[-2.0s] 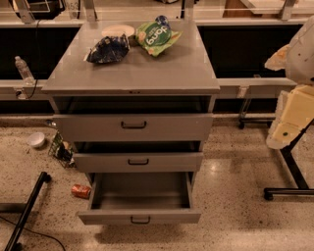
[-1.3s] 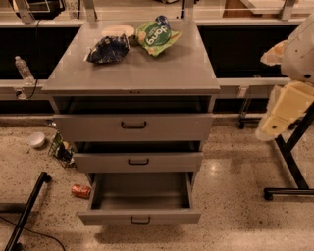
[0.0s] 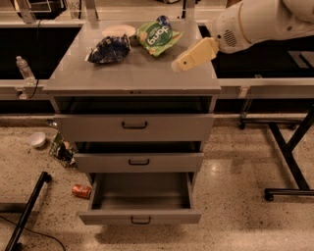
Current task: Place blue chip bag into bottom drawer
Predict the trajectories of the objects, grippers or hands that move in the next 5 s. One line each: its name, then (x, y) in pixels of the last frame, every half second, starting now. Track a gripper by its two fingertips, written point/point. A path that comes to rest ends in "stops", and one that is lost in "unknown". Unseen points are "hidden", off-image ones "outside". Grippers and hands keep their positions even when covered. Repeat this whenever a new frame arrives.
blue chip bag: (108, 50) (108, 50) (108, 50) (108, 50) (108, 50) (108, 50) (108, 50) (107, 50) (107, 52) (113, 57) (130, 63)
robot gripper with yellow fingers: (175, 67)/(206, 24) (162, 69)/(193, 30) (149, 70)/(180, 35) (136, 69)/(166, 38) (125, 61)/(152, 34) (115, 56)/(141, 31) (111, 53)/(136, 30) (113, 47)/(125, 35) (117, 44)/(122, 38) (126, 44)/(128, 42) (143, 47)/(144, 44)

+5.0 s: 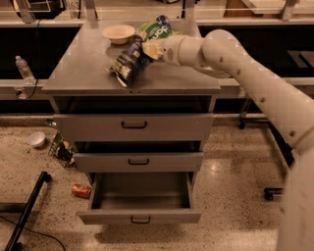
blue chip bag: (130, 63) (130, 77) (131, 83) (132, 108) (134, 134) (132, 152) (125, 156) (128, 167) (129, 179) (130, 187) (132, 188)
robot gripper with yellow fingers: (143, 47)/(144, 44) (147, 73)/(149, 69) (149, 92)/(151, 87) (148, 108)/(149, 104) (146, 124)/(148, 120) (144, 137)/(145, 132) (139, 141)/(141, 136) (139, 154)/(141, 150) (140, 166)/(141, 163) (140, 176)/(142, 173) (141, 179)/(143, 176)

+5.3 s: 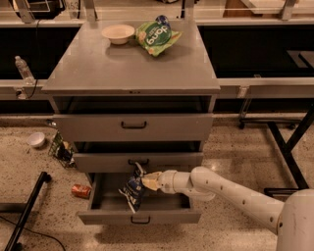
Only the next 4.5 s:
blue chip bag: (133, 189) (137, 191) (140, 193) (141, 194) (142, 195) (142, 196) (146, 197) (151, 198) stops
robot gripper with yellow fingers: (142, 181)/(144, 177) (144, 184)/(146, 180) (147, 187)/(149, 183) (148, 188)/(150, 184) (149, 189)/(151, 185) (150, 188)/(152, 185) (145, 193)/(158, 182) (144, 200)/(169, 181) (155, 203)/(184, 185) (162, 205)/(194, 188)

